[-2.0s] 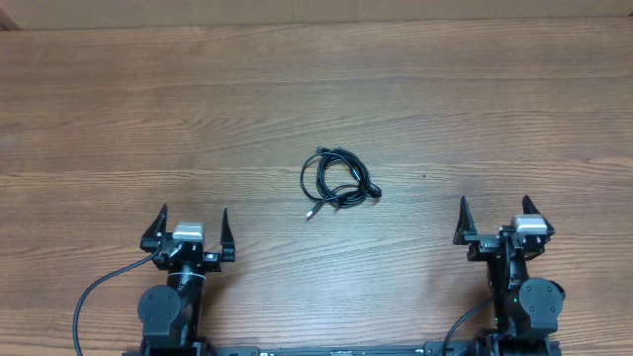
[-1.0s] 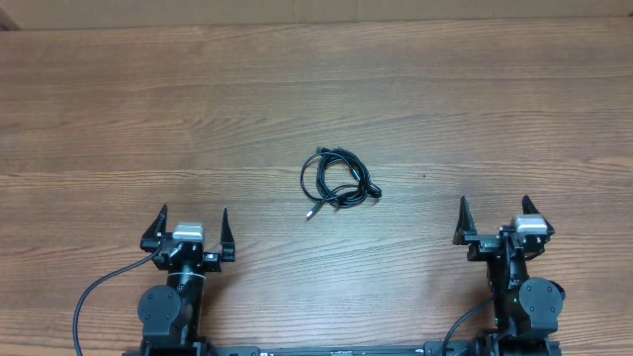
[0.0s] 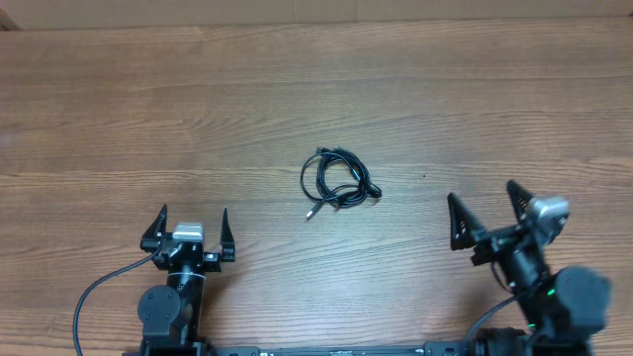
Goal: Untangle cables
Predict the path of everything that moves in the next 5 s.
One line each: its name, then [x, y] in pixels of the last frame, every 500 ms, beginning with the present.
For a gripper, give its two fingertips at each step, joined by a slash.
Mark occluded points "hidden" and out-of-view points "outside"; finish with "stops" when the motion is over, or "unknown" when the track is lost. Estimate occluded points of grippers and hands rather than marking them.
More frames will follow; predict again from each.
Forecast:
black cable bundle: [340, 181] [340, 181] [340, 181] [340, 181] [340, 181] [340, 181] [340, 181] [341, 184] [283, 115] [285, 118] [288, 121]
robot's left gripper: [168, 207]/[223, 210] [202, 209]/[251, 223] [179, 183]/[235, 189] [246, 173]/[289, 169] [271, 166]/[317, 172] [275, 159]/[317, 161] [292, 169]/[303, 169] [297, 174]/[297, 174] [302, 80]/[302, 80] [299, 44]/[299, 44] [300, 37]/[300, 37]
robot's right gripper: [453, 193]/[507, 181] [441, 164]/[489, 159] [393, 191]/[436, 179] [365, 220]/[404, 198] [369, 226]/[410, 205] [376, 229]/[418, 210] [376, 231]/[420, 212] [373, 229]/[414, 210] [369, 218]/[409, 198] [344, 209]/[379, 185] [326, 204]/[347, 164]

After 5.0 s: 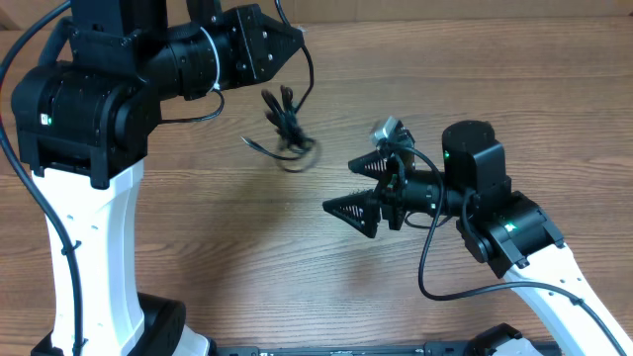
black cable bundle: [288, 121] [296, 120] [305, 119] [314, 119] [316, 131] [208, 139] [172, 179] [189, 125] [202, 211] [214, 305] [214, 305]
robot's left gripper: [300, 37]/[300, 37] [301, 36]/[301, 36] [301, 36]/[301, 36] [301, 38]/[301, 38] [300, 42]/[300, 42] [132, 75]/[133, 74] [84, 88]/[85, 88] [118, 59]/[119, 59] [218, 42]/[218, 42] [224, 63]/[251, 63] outside
robot's right gripper: [326, 204]/[347, 164] [324, 191]/[340, 148] [321, 189]/[338, 147] [310, 159]/[331, 131] [322, 130]/[322, 130] [400, 108]/[400, 108] [406, 117]/[409, 115] [335, 177]/[359, 140] [327, 191]/[348, 155] [323, 204]/[349, 170] [326, 195]/[356, 162]

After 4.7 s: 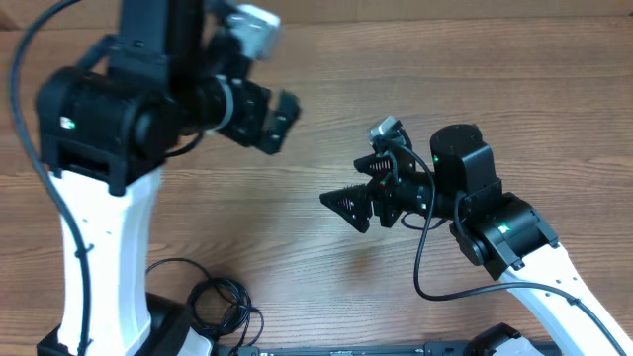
black cable bundle: [214, 305] [214, 305] [214, 305] [214, 305] [214, 305] [214, 305] [214, 305] [233, 281] [264, 211] [296, 121] [294, 126]
robot's left gripper: [239, 80]/[299, 111] outside [194, 101]/[259, 123] [185, 226]/[240, 225] [225, 291]/[237, 284] [234, 310]/[250, 297] [215, 300]/[240, 277] [249, 277]/[249, 276] [264, 149]/[264, 148] [303, 117]/[303, 117] [304, 128]/[304, 128]
robot's right gripper: [325, 198]/[354, 165] [326, 194]/[356, 162] [330, 188]/[365, 158] [331, 187]/[366, 157] [330, 191]/[365, 160] [331, 192]/[365, 160] [332, 195]/[366, 163] [333, 197]/[367, 164] [337, 190]/[366, 160] [325, 186]/[355, 148] [330, 162]/[340, 149]

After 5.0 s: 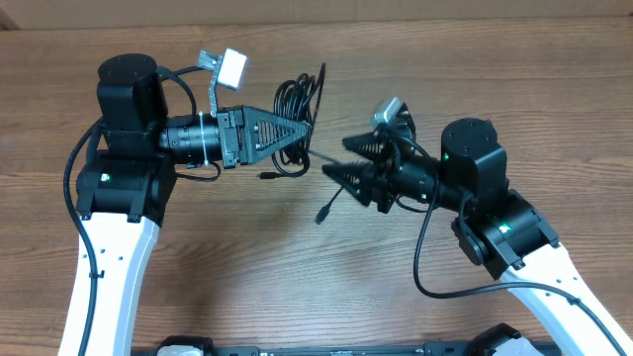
black cable bundle: [297, 127] [260, 114] [313, 139] [476, 150] [504, 138] [509, 138] [515, 137] [506, 123] [461, 93] [383, 121] [359, 140]
robot's left gripper: [303, 128]/[303, 128] [243, 109]/[244, 108] [191, 135]/[198, 134] [173, 133]/[205, 129] [174, 139]/[208, 137] [179, 158]/[212, 154] [183, 163]/[211, 159] [183, 165]/[212, 161] [163, 152]/[200, 147] [273, 120]/[294, 141] [312, 124]/[312, 124]
robot's right gripper: [328, 165]/[342, 146] [378, 132]/[378, 132] [440, 104]/[440, 104] [375, 142]/[411, 120] [499, 94]/[534, 122] [517, 122]/[532, 163] [539, 135]/[545, 165] [517, 147]/[518, 147] [484, 89]/[485, 89] [403, 118]/[403, 118] [380, 139]/[380, 139]

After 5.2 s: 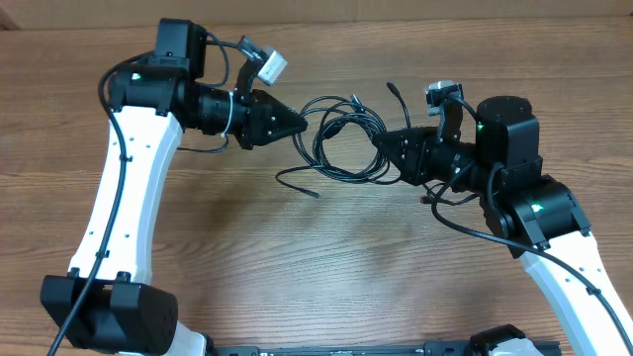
black cable bundle: [350, 147] [375, 137] [366, 141] [343, 151] [341, 148] [351, 136] [338, 144] [330, 151] [334, 152] [233, 163] [244, 152]
robot's left gripper: [303, 123]/[303, 123] [196, 149]/[196, 149] [218, 125]/[255, 146] [251, 125]/[280, 143] [260, 124]/[287, 142] [261, 121]/[288, 141] [256, 120]/[281, 133] [257, 116]/[290, 125] [283, 130]/[283, 130] [191, 141]/[191, 141] [190, 128]/[190, 128]
robot's right gripper: [380, 139]/[380, 138] [443, 118]/[443, 118] [376, 143]/[376, 143] [381, 138]/[381, 138] [375, 145]/[375, 145] [384, 127]/[384, 127] [358, 143]/[359, 143] [357, 145]/[357, 144] [359, 153]/[359, 153] [375, 167]/[375, 167] [351, 165]/[390, 147]

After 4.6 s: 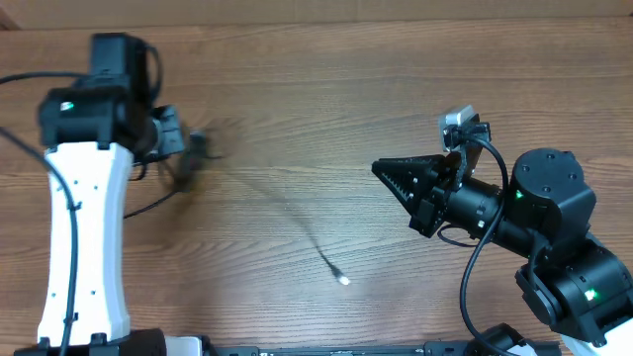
black cable bundle: [196, 168] [262, 146] [268, 151] [284, 152] [292, 152] [299, 152] [276, 168] [178, 215] [250, 154] [261, 139] [262, 140]
robot's left gripper: [158, 146]/[159, 146] [209, 121]/[209, 121] [232, 120]/[233, 120] [266, 122]/[266, 122] [288, 130]/[288, 130] [269, 148]/[269, 148] [151, 169]/[151, 169] [126, 169]/[126, 169] [183, 69]/[183, 69] [206, 49]/[206, 49] [208, 39]/[208, 39]
robot's right gripper: [377, 165]/[377, 165] [345, 162]/[384, 146] [326, 154]/[361, 145] [287, 150]/[321, 138] [289, 150]/[318, 143] [312, 151]/[313, 151] [401, 124]/[401, 124] [482, 115]/[482, 115] [365, 151]/[365, 151] [315, 176]/[342, 157] [286, 179]/[309, 156]

